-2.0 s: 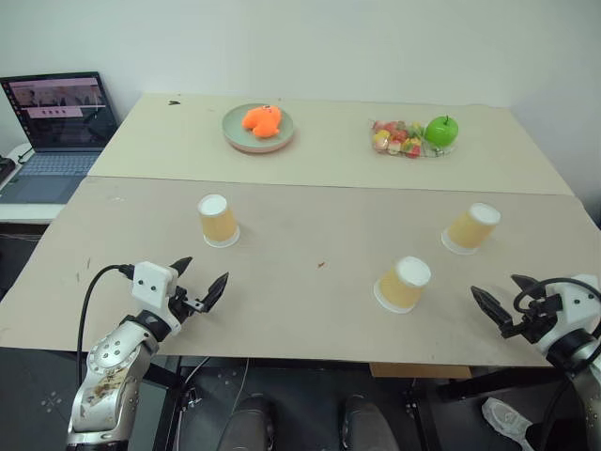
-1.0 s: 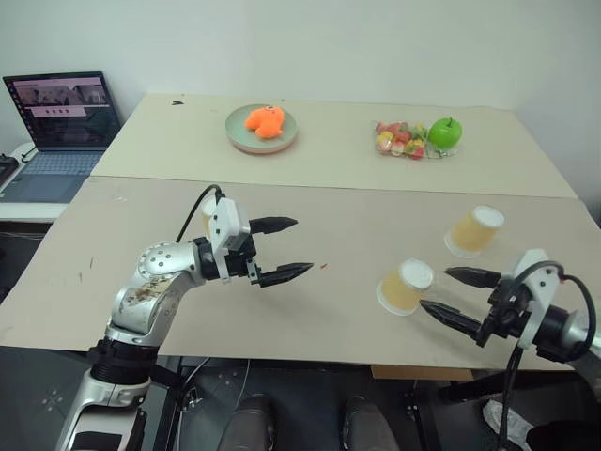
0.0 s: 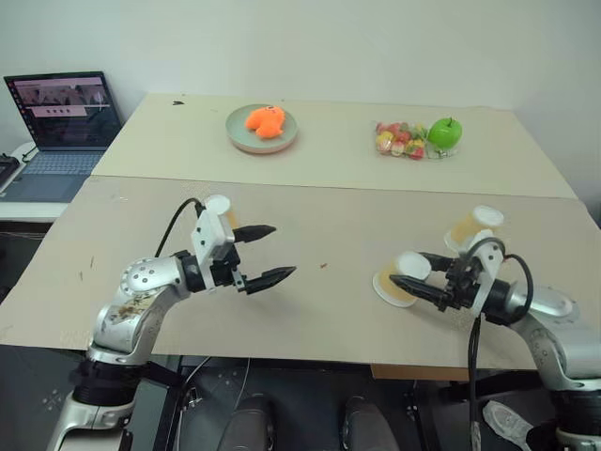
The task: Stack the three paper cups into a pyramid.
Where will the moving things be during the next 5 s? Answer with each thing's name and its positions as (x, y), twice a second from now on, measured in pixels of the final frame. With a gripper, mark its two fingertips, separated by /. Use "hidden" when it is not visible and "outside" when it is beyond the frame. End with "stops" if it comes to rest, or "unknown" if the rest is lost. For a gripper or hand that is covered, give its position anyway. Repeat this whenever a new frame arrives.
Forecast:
yellow paper cup: (401, 279) (345, 255) (310, 242) (303, 247) (309, 247) stops
yellow paper cup: (470, 228) (470, 228) (470, 228) (470, 228) hidden (470, 228) (469, 227) (467, 225) (461, 222) (437, 223) (362, 250)
left gripper: (276, 228)/(297, 268) (242, 237)/(268, 271) (230, 241)/(259, 274) (231, 237)/(261, 269) (262, 235)/(285, 272) (297, 231)/(313, 274) (305, 221)/(319, 267) (308, 212)/(321, 257) (294, 209)/(310, 252) (265, 214)/(286, 254) (257, 217)/(281, 256)
right gripper: (413, 254)/(389, 277) (354, 228)/(335, 254) (316, 215)/(301, 243) (302, 219)/(291, 252) (358, 201)/(347, 222) (493, 196)/(459, 209) (516, 210)/(478, 220) (500, 209)/(466, 218) (485, 204)/(455, 214) (455, 201)/(432, 213) (371, 222)/(359, 247)

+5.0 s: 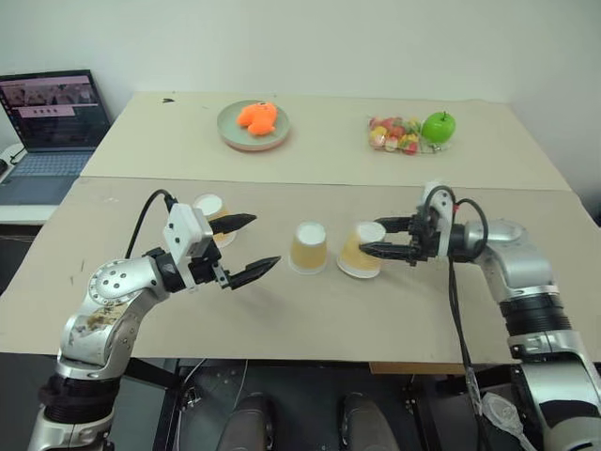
yellow paper cup: (362, 250) (347, 250) (347, 247) (359, 249) stops
yellow paper cup: (218, 221) (218, 221) (218, 221) (218, 221) (218, 221) (218, 221) (218, 221) (219, 220) (221, 220) (264, 210) (317, 199)
left gripper: (257, 217)/(281, 256) (254, 218)/(281, 256) (255, 218)/(282, 256) (257, 213)/(285, 250) (203, 204)/(240, 210) (191, 228)/(229, 232) (186, 213)/(225, 217) (194, 203)/(232, 208) (203, 198)/(239, 205) (252, 185)/(281, 198) (314, 169)/(338, 192)
right gripper: (371, 222)/(359, 247) (354, 223)/(342, 251) (353, 220)/(339, 254) (393, 200)/(379, 223) (407, 202)/(393, 228) (377, 208)/(365, 242) (372, 209)/(361, 244) (380, 206)/(367, 240) (388, 204)/(372, 238) (394, 202)/(376, 235) (400, 200)/(380, 233)

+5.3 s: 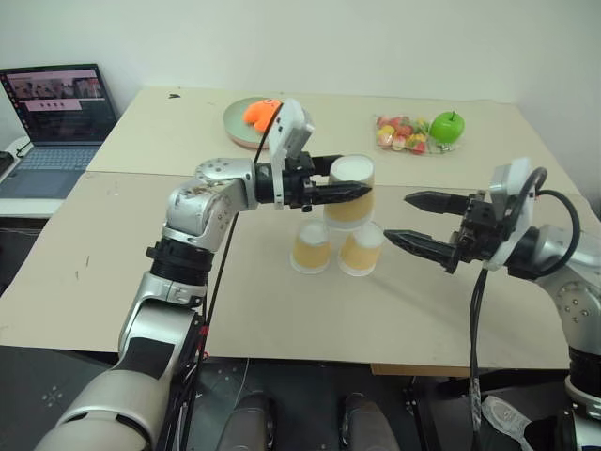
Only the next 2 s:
yellow paper cup: (349, 193) (349, 199) (343, 202) (344, 206) (348, 212)
left gripper: (351, 159)/(372, 189) (351, 166)/(371, 197) (347, 169)/(366, 200) (348, 172)/(367, 203) (355, 165)/(373, 198)

